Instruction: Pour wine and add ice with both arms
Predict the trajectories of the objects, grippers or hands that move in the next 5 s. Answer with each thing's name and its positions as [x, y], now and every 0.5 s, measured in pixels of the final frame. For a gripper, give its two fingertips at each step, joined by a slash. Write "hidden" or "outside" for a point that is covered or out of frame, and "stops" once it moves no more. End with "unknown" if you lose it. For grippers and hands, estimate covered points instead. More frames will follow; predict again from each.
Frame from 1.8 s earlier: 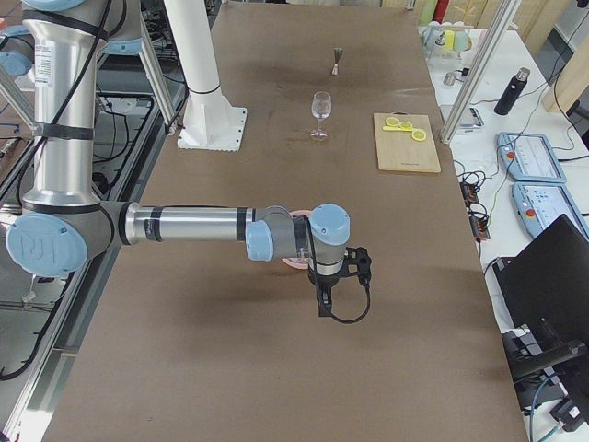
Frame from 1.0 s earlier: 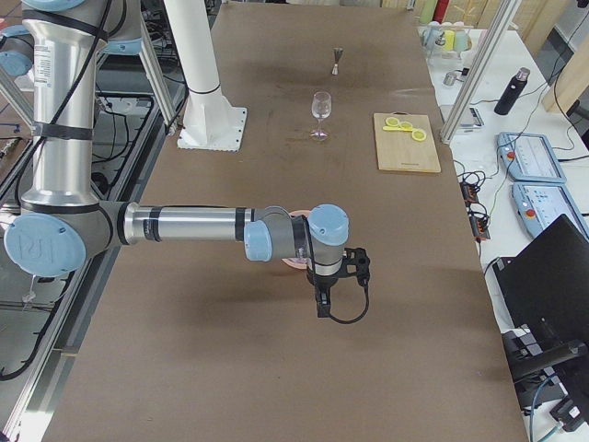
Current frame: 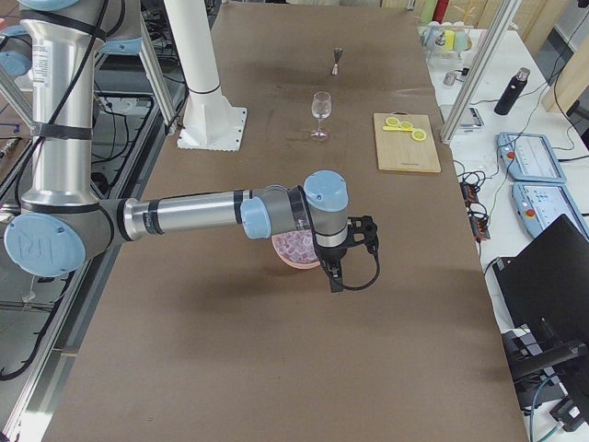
robot's left gripper: outside outside outside outside outside outside/[345, 2] [343, 11]/[337, 19] [340, 22]/[335, 32] [339, 36]/[335, 45] [340, 39]/[337, 49] [340, 45]/[338, 54]

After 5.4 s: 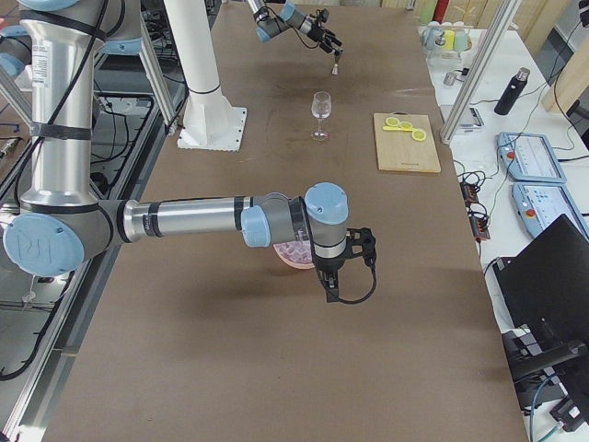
steel jigger: [337, 62] [337, 62] [337, 62] [337, 62] [337, 61] [337, 61] [337, 63] [337, 65] [334, 69] [329, 73] [323, 77]
robot's left gripper: [341, 49]/[338, 57] [339, 57]/[337, 66] [339, 58]/[336, 67] [340, 60]/[337, 68] [340, 64]/[339, 67] [340, 64]/[339, 66] [340, 63]/[340, 65] [342, 67]/[340, 69] [334, 81]/[332, 82] [328, 86]/[325, 87] [324, 89]/[320, 91]

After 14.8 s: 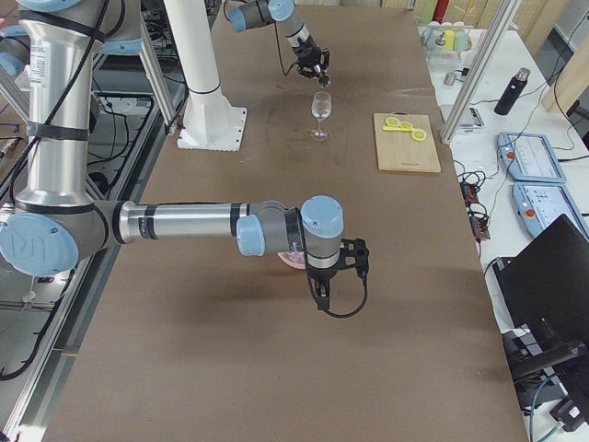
steel jigger: [322, 76] [321, 76] [321, 76] [322, 70] [326, 61] [332, 57] [337, 55] [340, 56] [337, 59] [333, 62] [332, 62]
robot's left gripper: [325, 80]/[321, 82] [323, 81]/[318, 84] [323, 84]/[319, 86] [325, 79]/[322, 81] [326, 68]/[323, 70] [330, 65]/[328, 67] [341, 59]/[340, 61] [343, 61]/[342, 62] [338, 65]/[337, 67] stops

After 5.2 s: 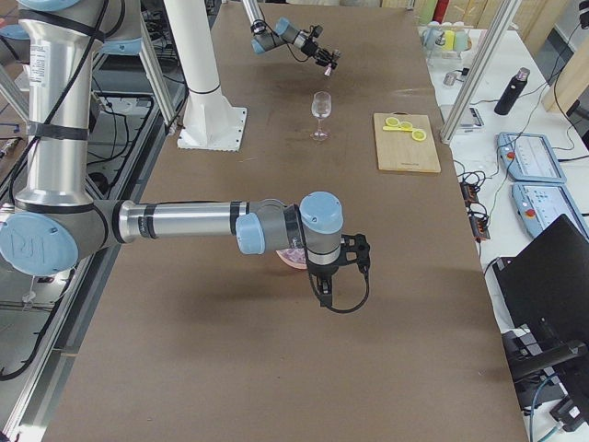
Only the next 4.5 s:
robot's left gripper: [335, 68]/[334, 69] [336, 67]/[335, 69] [336, 67]/[334, 69] [335, 66]/[334, 69] [335, 66]/[333, 69] [335, 64]/[332, 69] [335, 60]/[329, 69] [332, 53]/[326, 61] [323, 46]/[316, 53] [319, 50]/[310, 57]

